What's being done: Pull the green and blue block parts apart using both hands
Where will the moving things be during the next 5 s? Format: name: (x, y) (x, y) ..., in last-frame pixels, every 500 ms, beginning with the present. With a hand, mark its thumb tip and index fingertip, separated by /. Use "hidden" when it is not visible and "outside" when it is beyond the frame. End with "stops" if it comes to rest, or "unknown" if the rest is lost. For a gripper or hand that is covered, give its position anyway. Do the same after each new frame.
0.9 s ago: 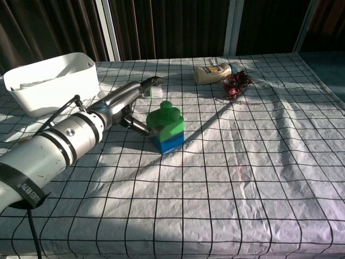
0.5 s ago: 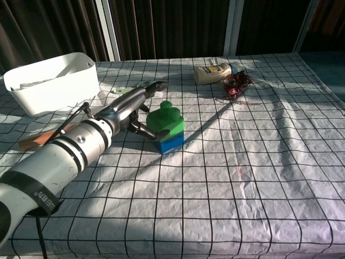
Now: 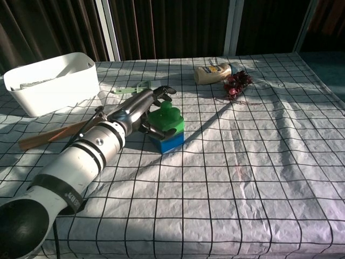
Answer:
green toy block: (165, 121) (165, 124) (159, 85) (160, 47) (166, 47) (170, 48) (169, 51) (163, 39) (139, 22) (84, 87) (86, 132)
blue toy block: (167, 138) (167, 140) (167, 106) (172, 72) (177, 73) (179, 76) (176, 82) (181, 76) (205, 98) (271, 116) (295, 123)
left robot hand: (176, 129)/(176, 92) (178, 128)/(177, 110) (170, 87)/(168, 64) (167, 46)/(168, 23) (174, 45)/(176, 22) (178, 46)/(181, 24) (180, 45)/(181, 28) (174, 33)/(177, 15) (149, 8)/(148, 0) (93, 85)/(96, 73) (94, 133)/(100, 115)
right robot hand: outside outside outside (294, 63)/(278, 25) (210, 67)/(195, 35) (187, 75)/(182, 44) (180, 84)/(184, 54) (189, 80)/(187, 50) (211, 105)/(200, 71) (278, 124)/(258, 99) (303, 131)/(280, 110)

